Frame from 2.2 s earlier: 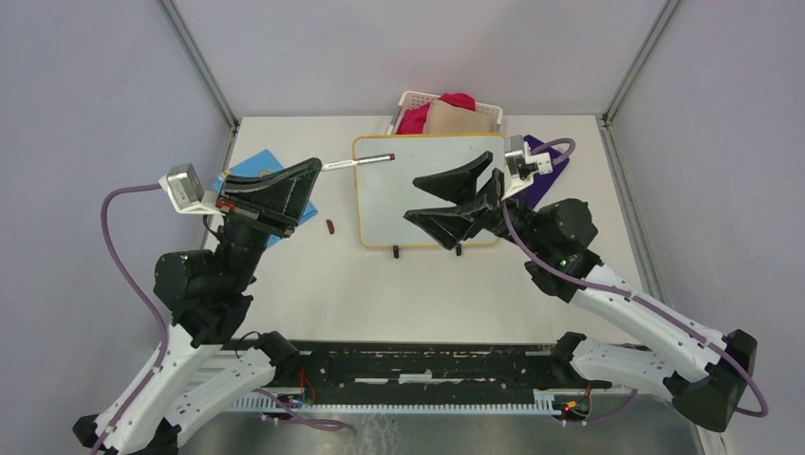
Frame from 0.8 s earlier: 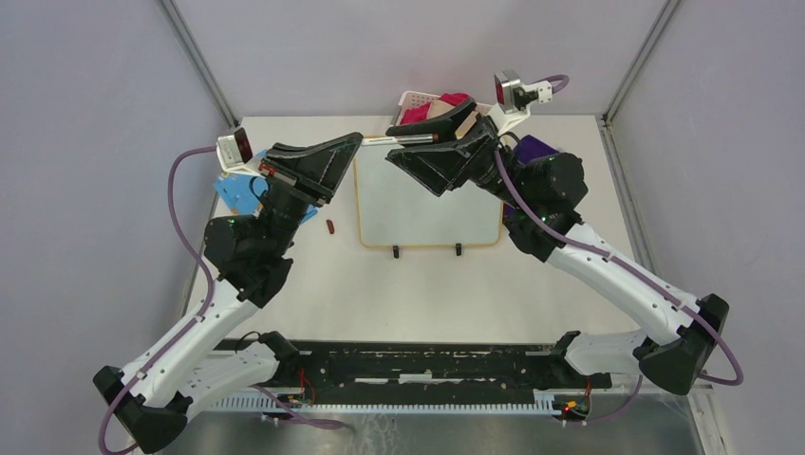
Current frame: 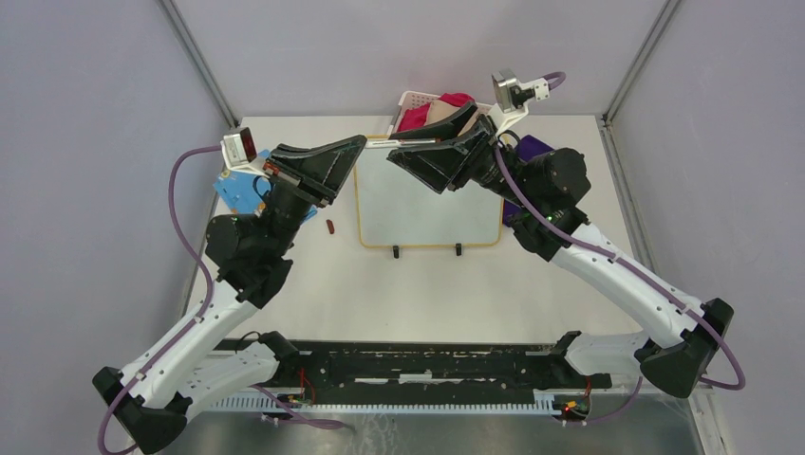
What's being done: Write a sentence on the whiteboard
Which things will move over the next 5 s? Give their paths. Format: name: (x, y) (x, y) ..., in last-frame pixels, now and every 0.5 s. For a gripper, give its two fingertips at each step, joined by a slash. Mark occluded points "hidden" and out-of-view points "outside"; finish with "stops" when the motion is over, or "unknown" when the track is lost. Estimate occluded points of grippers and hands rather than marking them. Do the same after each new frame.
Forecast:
white marker pen: (398, 143) (399, 147) (402, 147) (406, 147) (407, 145) (406, 143) (408, 144) (410, 145) (409, 148) (410, 149) (421, 149)
robot's left gripper: (363, 135)/(362, 136) (365, 139)/(365, 139) (367, 141)/(367, 142) (372, 137)/(372, 137) (373, 135)/(373, 135) (371, 134)/(371, 134) (374, 135)/(374, 136) (376, 136)/(376, 136) (375, 137)/(375, 137) (375, 138)/(375, 138) (376, 141)/(379, 145)
robot's right gripper: (392, 150)/(392, 135) (393, 150)/(393, 135) (405, 148)/(406, 132) (406, 149)/(405, 133) (404, 143)/(404, 134) (401, 141)/(402, 134) (400, 141)/(400, 137) (401, 145)/(402, 139) (404, 145)/(405, 139) (405, 145)/(405, 142) (412, 144)/(413, 142)

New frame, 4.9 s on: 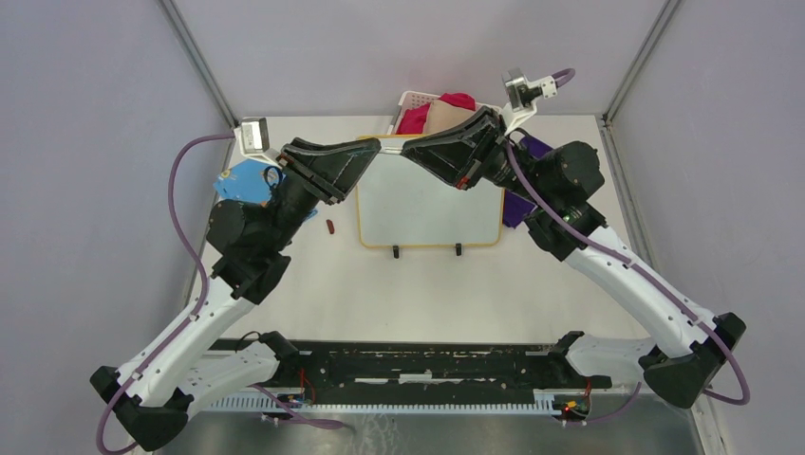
white marker pen: (411, 152) (460, 138) (466, 215) (467, 225) (462, 218) (465, 212) (471, 210) (473, 212) (472, 213) (469, 216) (465, 218)
robot's left gripper: (377, 138)/(378, 142) (320, 162)/(338, 171) (331, 198)/(366, 200) (340, 217)/(374, 224) (331, 221)/(363, 223) (333, 177)/(360, 168) (304, 165)/(334, 148) (329, 178)/(355, 170) (348, 189)/(366, 188) (357, 195)/(367, 198) (373, 212)/(381, 216)
robot's right gripper: (406, 145)/(406, 143) (466, 133)/(470, 131) (456, 193)/(460, 191) (469, 214)/(473, 212) (461, 212)/(464, 209) (460, 211)/(464, 208) (469, 211)/(472, 209) (471, 212)/(475, 210) (468, 214)/(471, 212) (468, 216)/(471, 213) (462, 218)/(466, 215)

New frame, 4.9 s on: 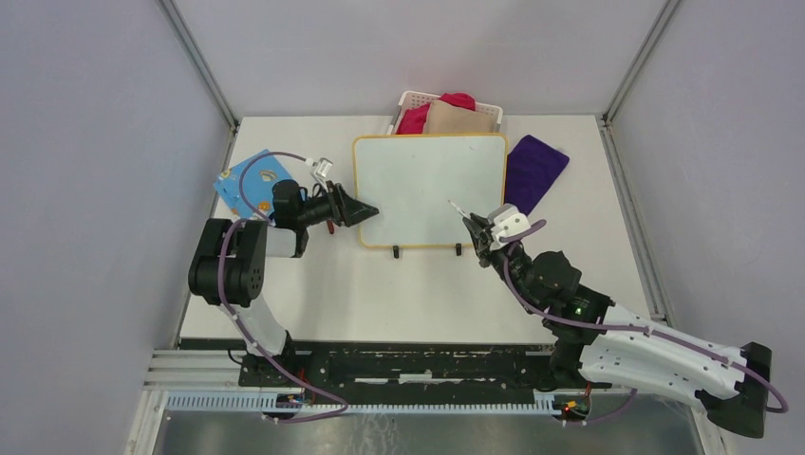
white marker pen: (467, 217) (462, 220) (459, 221) (458, 221) (457, 222) (457, 222) (457, 222) (453, 223) (438, 220) (417, 207) (396, 195)
robot's right gripper: (464, 217)/(468, 215) (459, 219)/(462, 217) (457, 220)/(460, 218) (456, 221)/(459, 218) (454, 221)/(458, 218) (454, 221)/(457, 219) (453, 221)/(457, 219) (453, 221)/(456, 219) (429, 211)/(433, 208) (398, 188)/(401, 186) (394, 175)/(397, 173)

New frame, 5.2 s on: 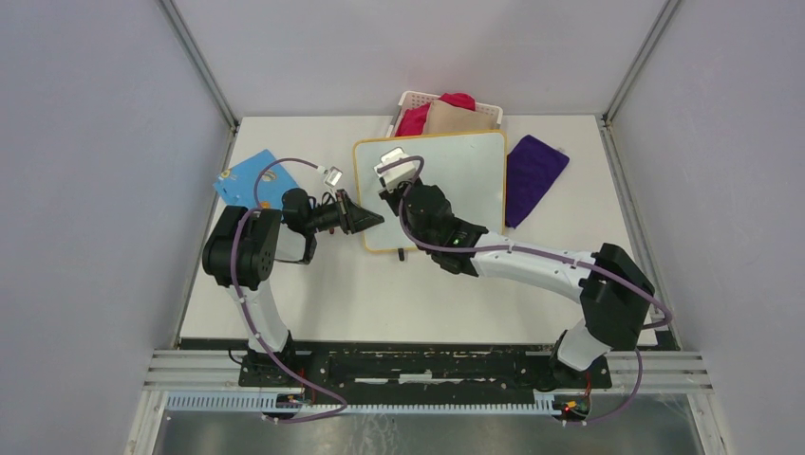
white marker pen: (386, 189) (382, 182) (380, 180) (379, 181) (379, 186) (383, 193) (386, 197) (394, 195) (404, 191) (403, 186) (399, 185)
robot's right gripper: (393, 174)/(397, 172) (391, 171)/(395, 169) (389, 170)/(392, 168) (384, 171)/(387, 169) (385, 177)/(388, 175) (394, 182)/(397, 180) (391, 189)/(394, 187) (381, 187)/(384, 185) (405, 179)/(408, 177) (401, 180)/(404, 178) (398, 178)/(401, 176)

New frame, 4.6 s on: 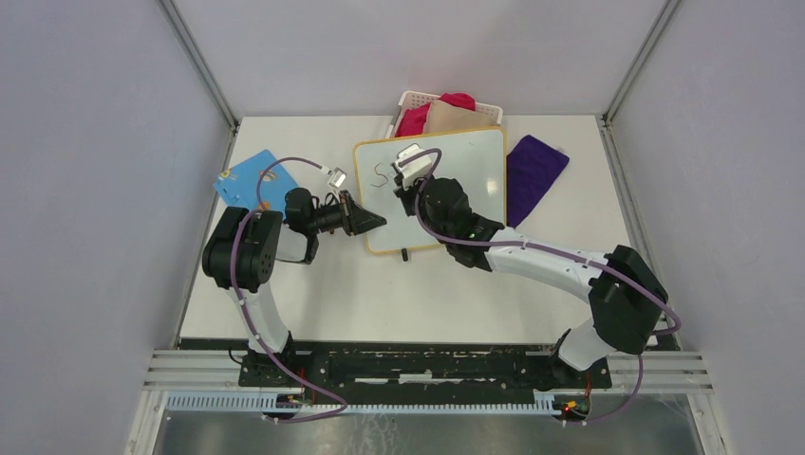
robot's right gripper: (399, 179)/(402, 177) (398, 178)/(401, 176) (400, 184)/(404, 182) (402, 187)/(405, 185) (400, 180)/(403, 178) (401, 177)/(405, 175) (409, 183)/(412, 181) (410, 185)/(413, 183) (408, 179)/(411, 177) (410, 177)/(413, 175) (416, 182)/(419, 180)

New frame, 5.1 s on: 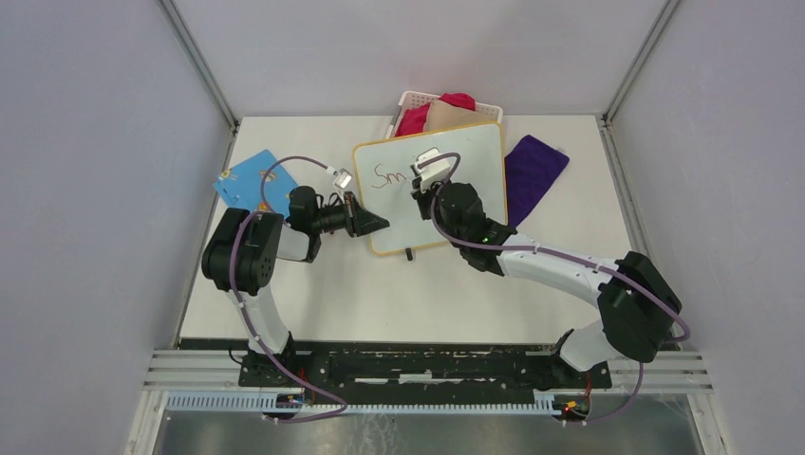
white marker pen: (418, 191) (426, 182) (428, 180) (425, 186) (424, 181) (424, 181) (426, 185) (428, 181) (426, 163) (428, 158) (430, 165)
robot's right gripper: (418, 183)/(421, 182) (427, 179)/(430, 177) (424, 176)/(427, 175) (423, 181)/(426, 179) (422, 178)/(425, 176) (422, 177)/(425, 176) (423, 182)/(427, 180) (427, 180)/(430, 179) (426, 158)/(430, 157) (428, 154)/(431, 153) (430, 161)/(433, 160)

